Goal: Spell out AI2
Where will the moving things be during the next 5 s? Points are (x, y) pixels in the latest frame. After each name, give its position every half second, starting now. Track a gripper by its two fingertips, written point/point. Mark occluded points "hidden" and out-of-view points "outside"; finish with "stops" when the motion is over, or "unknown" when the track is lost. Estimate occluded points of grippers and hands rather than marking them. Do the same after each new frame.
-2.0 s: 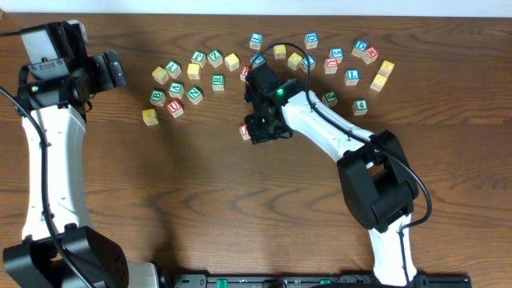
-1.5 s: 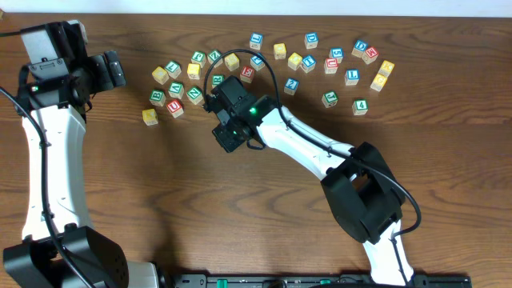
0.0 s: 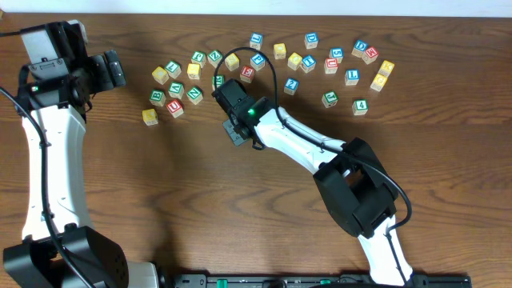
right gripper: (239, 137)/(236, 132) (246, 129)/(243, 125) (253, 122)/(250, 117) (259, 114)/(257, 110) (261, 119)/(259, 114) (262, 120)/(260, 116) (268, 109)/(267, 104) (272, 110)/(271, 106) (276, 116)/(274, 112) (279, 122)/(278, 118) (279, 122)/(277, 117)

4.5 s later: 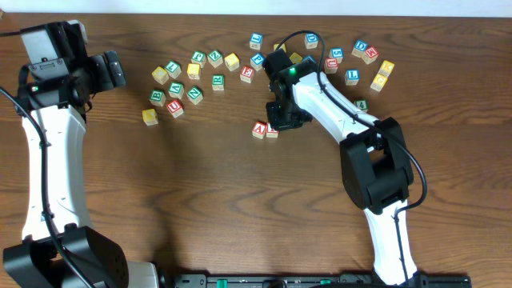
right gripper: (279, 122)/(278, 118) (279, 122)/(277, 117) (278, 122)/(276, 117) (275, 122)/(273, 117) (261, 125)/(259, 120) (254, 130)/(251, 125) (251, 136)/(248, 131) (250, 139)/(247, 134) (254, 136)/(251, 131) (256, 137)/(253, 132) (259, 139)/(256, 135)

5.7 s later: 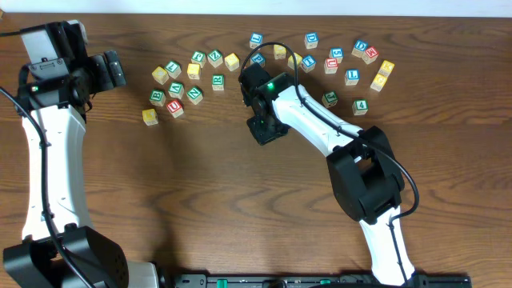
right gripper: (262, 136)/(259, 131) (270, 124)/(267, 119) (298, 78)/(296, 73) (295, 71)/(294, 65) (292, 63)/(292, 58) (290, 56)/(290, 50) (289, 64)/(289, 58) (288, 71)/(289, 66) (287, 78)/(289, 73) (289, 80)/(290, 75) (291, 82)/(291, 78)

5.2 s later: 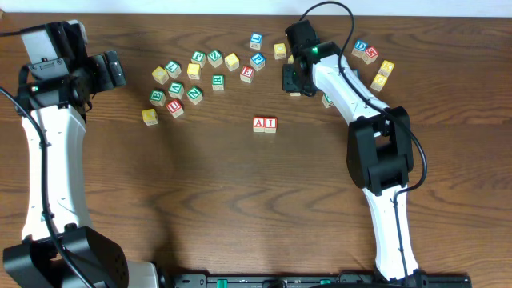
blue number 2 block: (295, 88) (300, 94) (300, 111) (291, 124) (290, 125) stops
right gripper: (291, 83)/(291, 78) (295, 88)/(295, 84) (294, 103)/(294, 98) (285, 114)/(284, 110) (283, 116)/(282, 111) (283, 116)/(282, 111) (287, 114)/(286, 109) (299, 108)/(298, 103) (308, 105)/(308, 101) (307, 116)/(306, 111) (302, 119)/(301, 115)

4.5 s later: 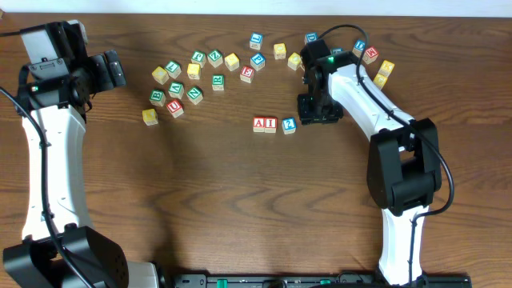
right gripper: (307, 116)/(306, 111) (302, 119)/(301, 115) (297, 123)/(296, 118) (294, 124)/(293, 119) (293, 124)/(292, 120) (296, 124)/(295, 119) (294, 127)/(294, 122) (289, 133)/(288, 128) (284, 140)/(283, 135) stops

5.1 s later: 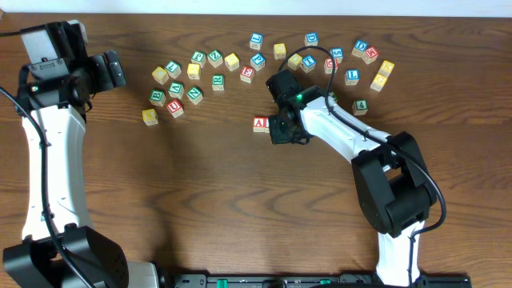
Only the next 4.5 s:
right gripper: (280, 137)/(279, 132) (277, 137)/(276, 132) (275, 138)/(274, 133) (275, 138)/(274, 133) (283, 124)/(282, 119) (288, 123)/(287, 118) (291, 124)/(291, 120) stops

